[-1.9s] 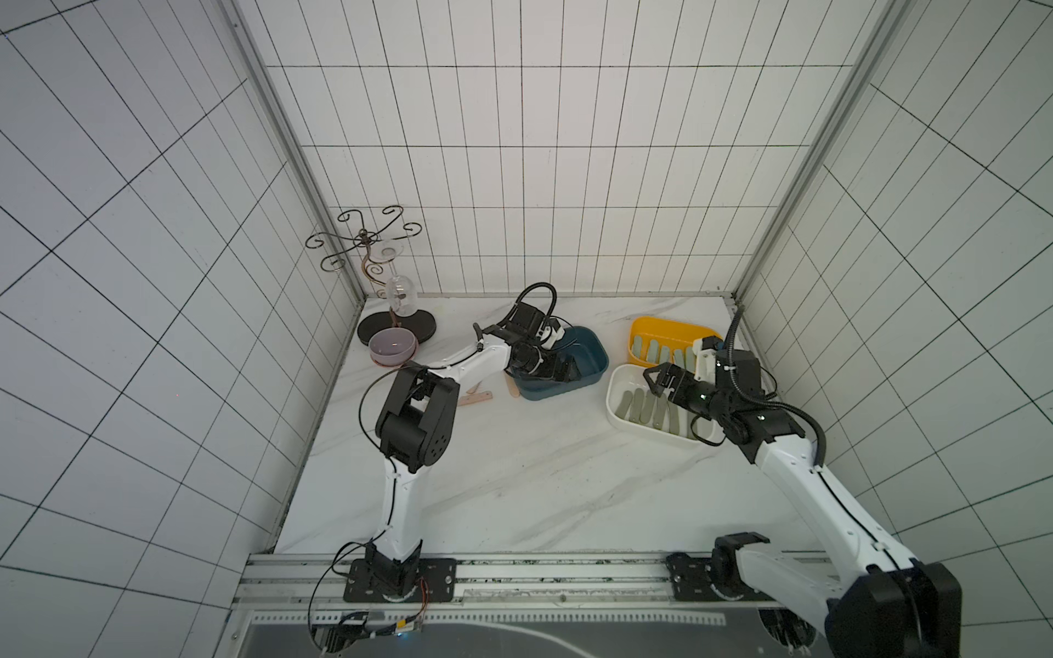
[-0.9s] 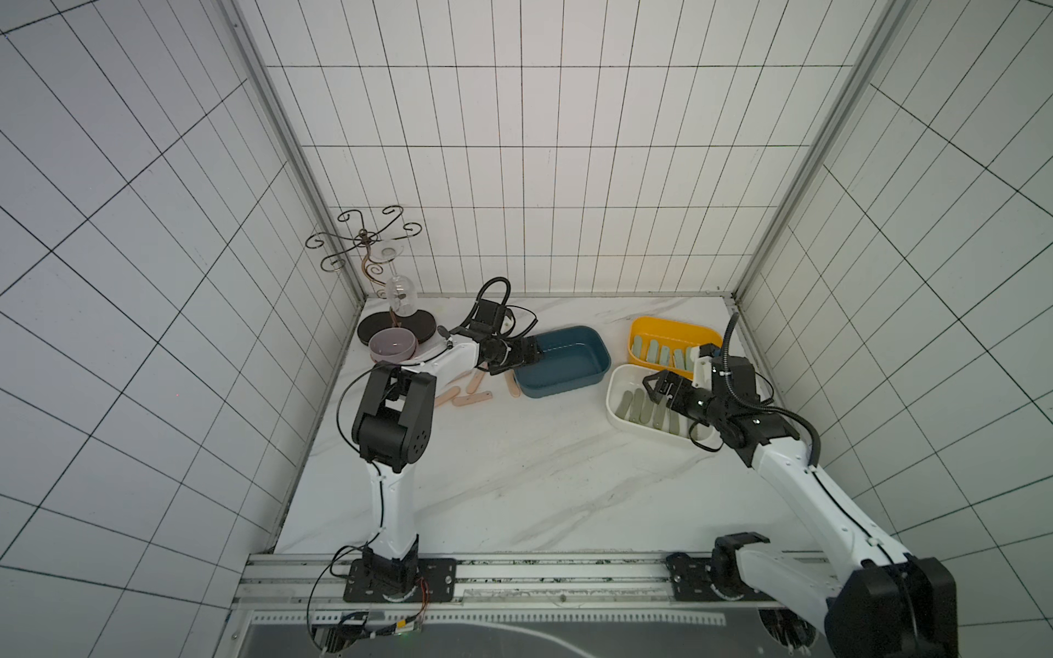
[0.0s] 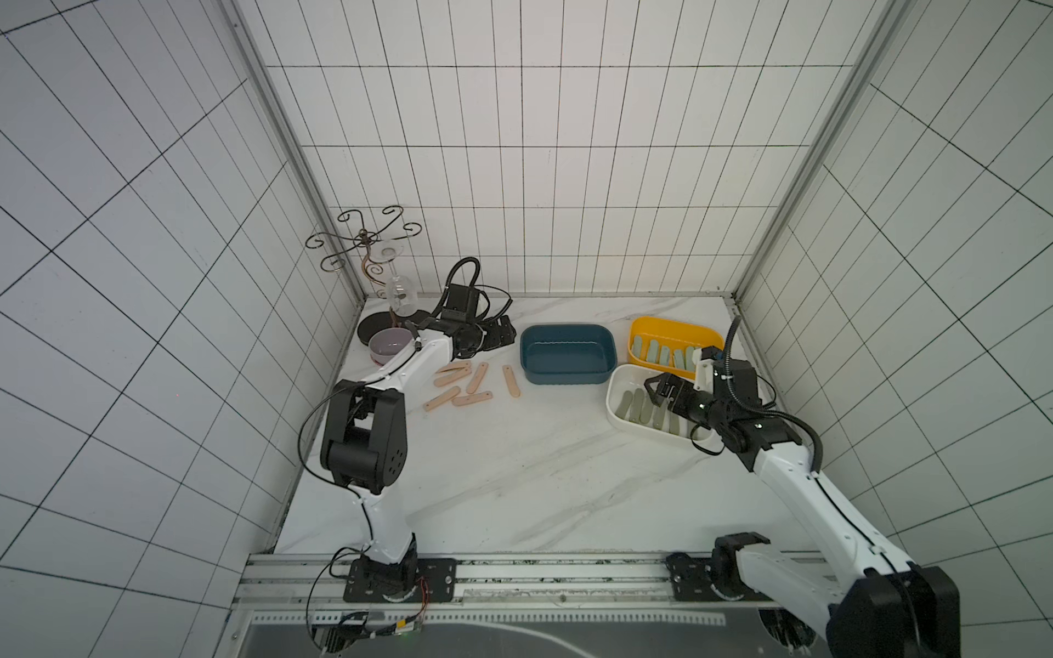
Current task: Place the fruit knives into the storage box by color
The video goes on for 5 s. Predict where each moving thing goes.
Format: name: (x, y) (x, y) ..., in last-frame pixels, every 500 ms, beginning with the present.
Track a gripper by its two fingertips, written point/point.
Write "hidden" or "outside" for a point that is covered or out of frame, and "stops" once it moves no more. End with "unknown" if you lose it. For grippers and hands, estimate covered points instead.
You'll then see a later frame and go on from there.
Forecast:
pink fruit knife: (512, 382) (512, 382) hidden hidden hidden hidden hidden hidden hidden (536, 359) (533, 359)
robot's left gripper: (484, 344)/(516, 333) (475, 384)/(510, 381) (495, 391)/(521, 390) (500, 387)/(521, 387) (499, 384)/(511, 384) (501, 385)/(509, 385) (496, 374)/(504, 373) (534, 336)/(542, 335) (539, 353)/(547, 353) stops
robot's right gripper: (646, 382)/(678, 398) (640, 384)/(668, 397) (643, 386)/(672, 398) (656, 361)/(685, 372) stops

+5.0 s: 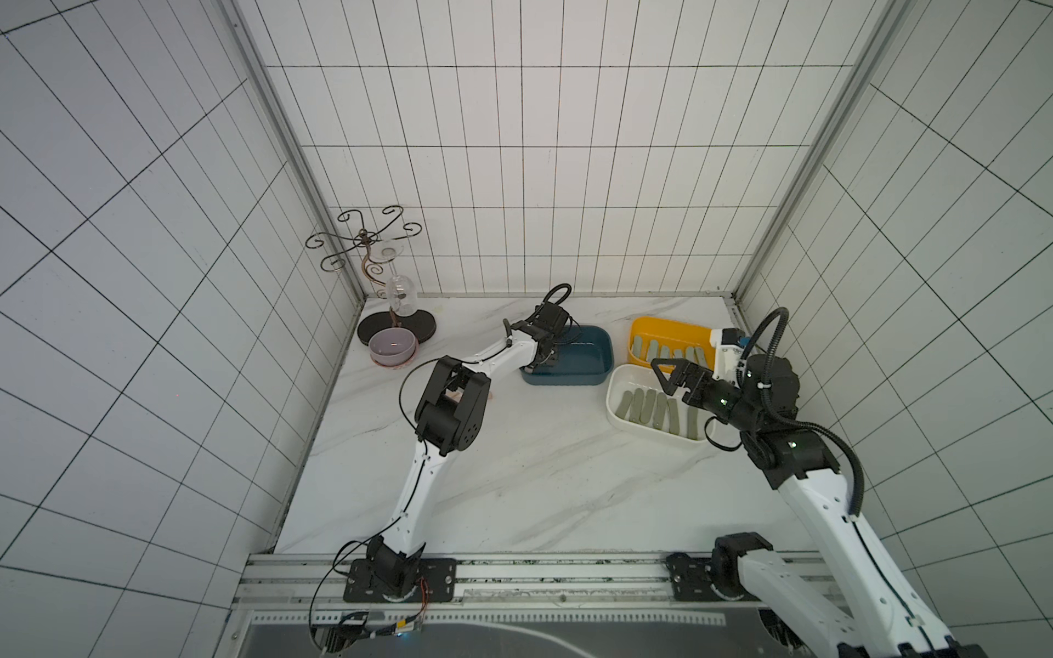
robot's left gripper: (532, 355)/(547, 356) (533, 322)/(557, 322) (462, 327)/(495, 319) (449, 365)/(484, 356) (459, 382)/(487, 378) (471, 380)/(487, 380) (478, 377)/(490, 377) (480, 372)/(490, 373) (480, 372)/(490, 372) stops
robot's right gripper: (653, 362)/(682, 372) (655, 366)/(687, 377) (655, 369)/(687, 381) (628, 378)/(654, 389) (576, 402)/(603, 407) (577, 399)/(605, 404) (579, 400)/(608, 404) (585, 395)/(615, 401) (615, 380)/(643, 389) (646, 362)/(675, 375) (653, 359)/(681, 371)

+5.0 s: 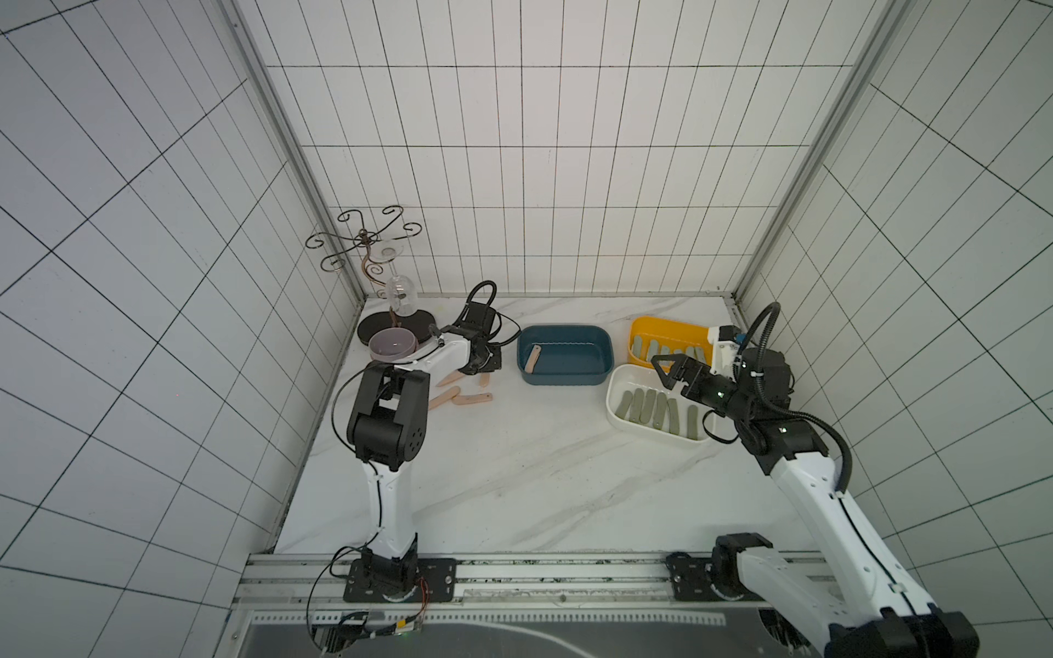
pink fruit knife: (485, 373) (515, 351) (550, 348) (552, 358) stops
robot's left gripper: (485, 365)/(491, 364) (511, 338)/(519, 338) (557, 336)/(565, 336) (550, 352)/(557, 352) (548, 352)/(556, 352) (544, 354)/(556, 354) (550, 338)/(573, 338) (493, 335)/(520, 328) (465, 397)/(495, 374) (458, 420)/(476, 391) (466, 409)/(477, 386)
robot's right gripper: (653, 359)/(681, 371) (661, 358)/(689, 372) (659, 360)/(685, 373) (657, 364)/(682, 375) (657, 364)/(681, 375) (657, 364)/(681, 376) (655, 363)/(679, 375) (653, 364)/(677, 375) (646, 365)/(666, 377) (637, 365)/(655, 378) (638, 365)/(656, 377)

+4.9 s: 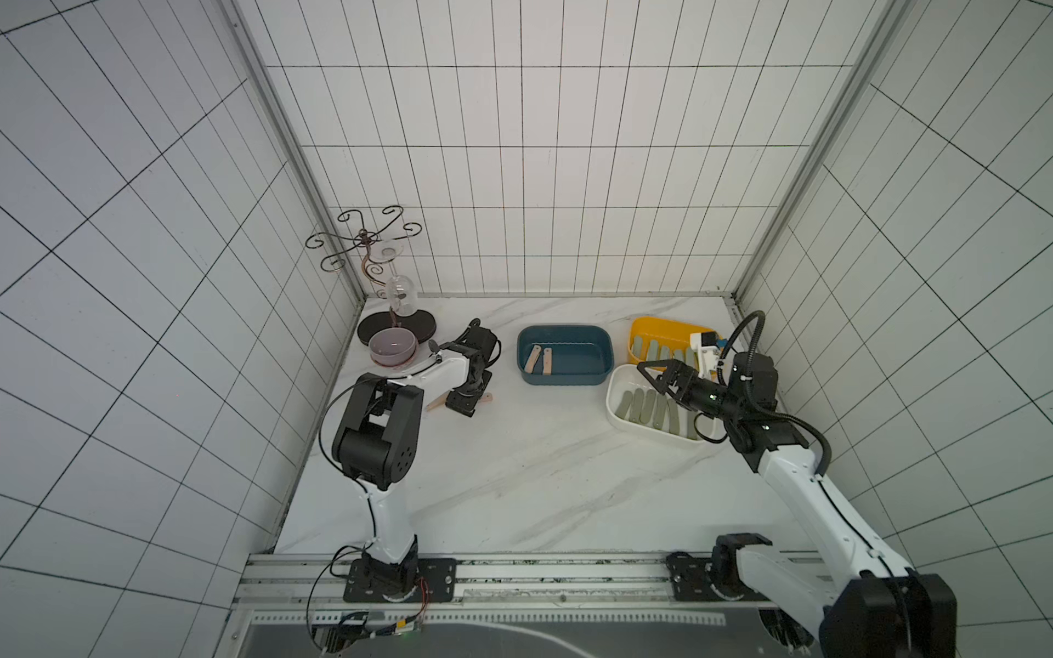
pink fruit knife: (472, 398) (472, 398) (475, 397) (484, 392) (493, 388) (495, 381) (495, 372) (507, 362) (553, 353) stops
robot's left gripper: (464, 411)/(476, 387) (470, 406)/(479, 388) (472, 403)/(479, 392) (482, 397)/(490, 389) (488, 393)/(499, 389) (492, 391)/(502, 388) (489, 395)/(498, 392) (496, 356)/(505, 352) (553, 338)/(563, 337) (552, 339)/(570, 338) (534, 333)/(571, 336)

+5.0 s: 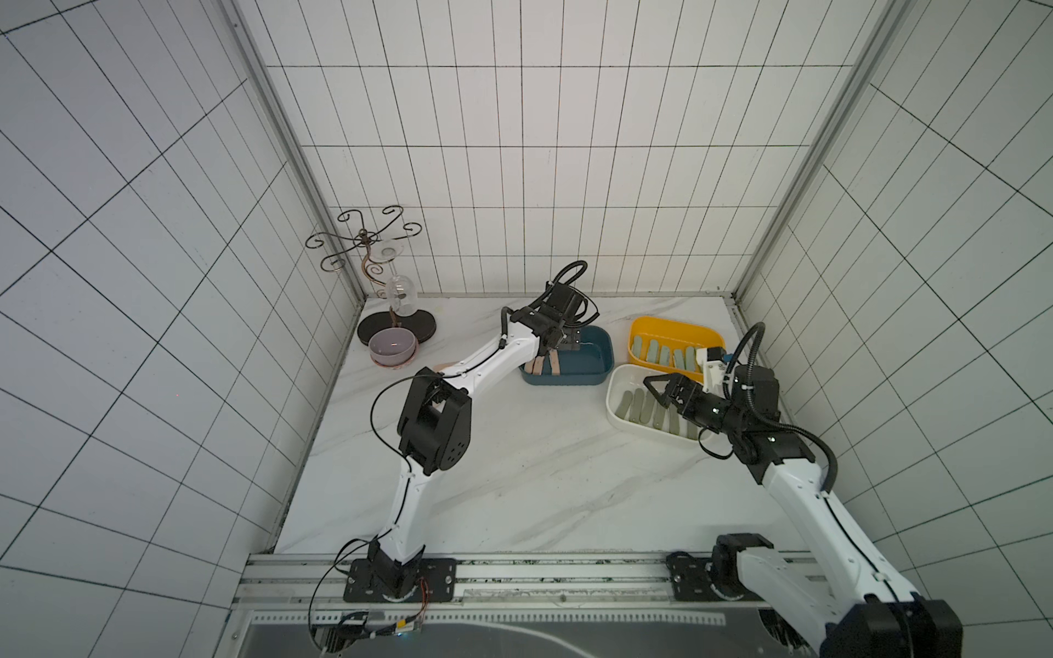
pink fruit knife: hidden hidden (441, 398) hidden (441, 398) (441, 398) (451, 406) (459, 415) stops
robot's left gripper: (534, 332)/(571, 335) (537, 335)/(573, 341) (540, 346)/(575, 353) (499, 341)/(537, 341) (423, 381)/(458, 368) (424, 397)/(458, 384) (448, 399)/(483, 387) (455, 409)/(489, 397) (447, 416)/(482, 404) (469, 430)/(506, 421) (448, 431)/(484, 417)

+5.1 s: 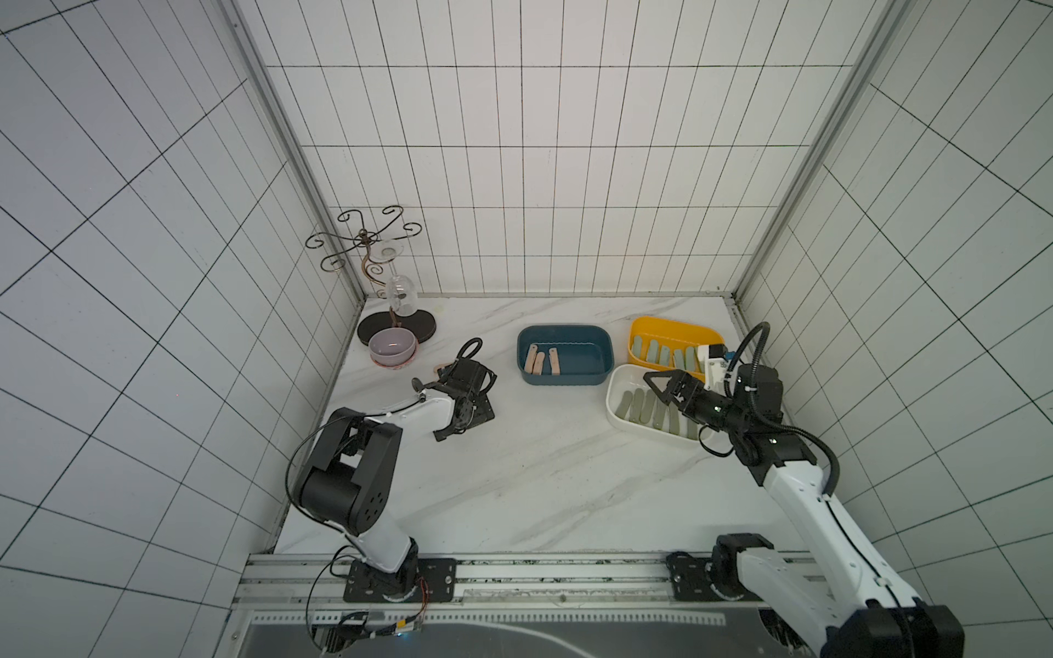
pink fruit knife: (462, 419) (462, 419) hidden hidden (469, 423) (472, 414) (508, 375) (557, 354) (583, 355) (594, 357) (596, 359)
robot's left gripper: (447, 429)/(482, 414) (447, 415)/(482, 401) (467, 421)/(491, 414) (462, 419)/(479, 415) (464, 418)/(473, 416) (466, 417)/(473, 415) (499, 365)/(507, 363) (566, 346)/(573, 344) (590, 352)/(596, 351) (597, 355)/(603, 353) (596, 361)/(608, 357)

